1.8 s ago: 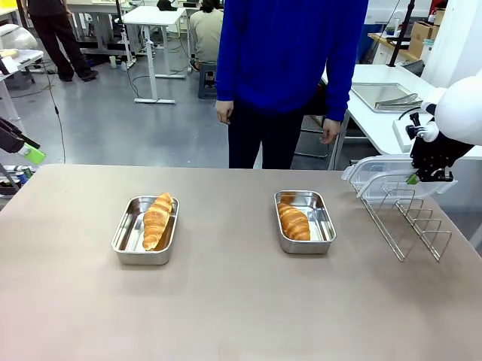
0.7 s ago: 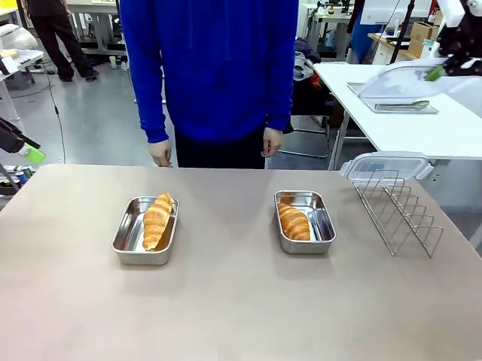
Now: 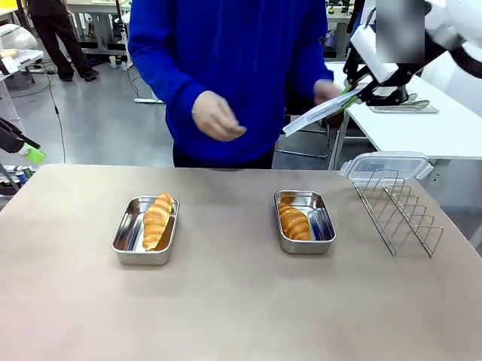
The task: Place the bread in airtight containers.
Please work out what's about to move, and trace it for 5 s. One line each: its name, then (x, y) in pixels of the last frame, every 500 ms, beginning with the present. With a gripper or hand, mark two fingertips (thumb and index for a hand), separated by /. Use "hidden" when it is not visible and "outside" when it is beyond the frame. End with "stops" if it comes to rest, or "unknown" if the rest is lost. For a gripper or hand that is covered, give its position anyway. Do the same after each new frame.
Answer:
clear plastic lid: (325, 111) (326, 110) (327, 109) (319, 110) (310, 111) (290, 118) (225, 148) (160, 178) (151, 193) (147, 216) (146, 224)
hand on the left: (238, 124)/(246, 130) (265, 123)/(271, 131) (291, 123)/(295, 133) (289, 121)/(293, 133) (279, 120)/(284, 132) (259, 123)/(262, 136) (200, 146)/(193, 157) (141, 168)/(123, 178) (132, 187)/(112, 196) (124, 210)/(103, 220) (125, 218)/(105, 227)
hand on the right: (336, 92)/(336, 102) (341, 92)/(338, 106) (346, 92)/(341, 110) (340, 94)/(338, 112) (330, 96)/(333, 112) (310, 105)/(317, 120) (248, 141)/(256, 154) (185, 177)/(194, 188) (178, 190)/(190, 204) (173, 210)/(189, 221) (172, 218)/(187, 229)
robot's right gripper: (340, 100)/(343, 106) (336, 105)/(339, 110) (337, 104)/(341, 109) (338, 104)/(341, 109) (334, 89)/(353, 119) (352, 72)/(372, 107) (431, 53)/(439, 82) outside outside stops

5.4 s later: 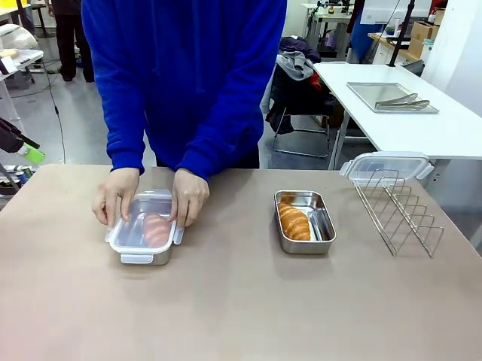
clear plastic lid: (386, 168) (386, 168) (386, 168) (386, 168) (386, 167) (386, 165) (386, 162) (394, 145) (419, 90) (403, 64) (379, 103)
hand on the left: (126, 219)/(111, 226) (123, 220)/(112, 228) (125, 218)/(115, 225) (131, 205)/(129, 214) (137, 193)/(142, 201) (147, 178)/(149, 185) (157, 162)/(156, 169) (170, 156)/(167, 161) (184, 159)/(179, 163) (191, 157)/(187, 161) (198, 158)/(194, 162)
hand on the right: (172, 219)/(180, 227) (171, 221)/(178, 231) (167, 225)/(174, 234) (148, 243)/(156, 251) (143, 250)/(150, 256) (189, 214)/(195, 219) (236, 179)/(241, 181) (267, 159)/(271, 161) (271, 162)/(273, 165) (276, 164)/(279, 167) (279, 161)/(282, 165)
robot's right gripper: outside (479, 104)/(478, 125) (404, 130)/(409, 158) (390, 149)/(398, 176) (387, 149)/(393, 171) (390, 155)/(391, 160) (392, 156)/(393, 161) (398, 147)/(399, 151) (443, 77)/(444, 82) (419, 57)/(421, 64) (391, 101)/(393, 108)

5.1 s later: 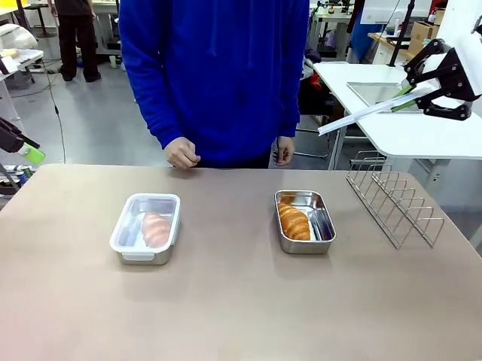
clear plastic lid: (374, 111) (374, 112) (374, 111) (371, 113) (355, 120) (314, 167) (306, 215) stops
hand on the left: (199, 158)/(195, 162) (270, 127)/(278, 141) (326, 122)/(337, 134) (334, 123)/(344, 133) (318, 127)/(332, 139) (301, 175)/(308, 192) (302, 224)/(313, 250) (305, 225)/(309, 243) (282, 218)/(275, 228) (265, 196)/(261, 210) (196, 149)/(189, 153)
hand on the right: (279, 161)/(282, 165) (359, 110)/(363, 123) (385, 101)/(389, 114) (382, 103)/(388, 114) (359, 111)/(373, 115) (316, 148)/(331, 153) (300, 187)/(312, 188) (304, 191)/(314, 191) (323, 202)/(337, 207) (325, 199)/(330, 206) (302, 138)/(302, 142)
robot's right gripper: (390, 102)/(393, 108) (390, 103)/(392, 109) (390, 103)/(392, 109) (390, 98)/(395, 113) (393, 89)/(404, 118) (468, 25)/(474, 70) outside outside stops

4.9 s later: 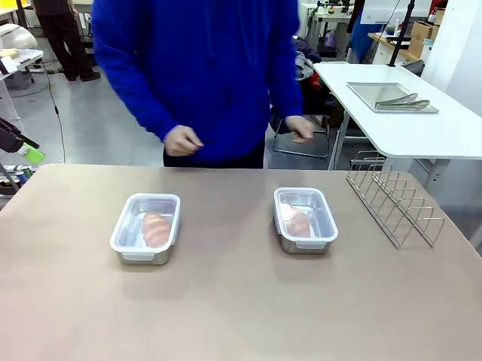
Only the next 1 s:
hand on the left: (203, 145)/(196, 150) (169, 162)/(161, 167) (160, 165)/(155, 170)
hand on the right: (309, 136)/(307, 141) (277, 147)/(278, 145) (267, 161)/(271, 163)

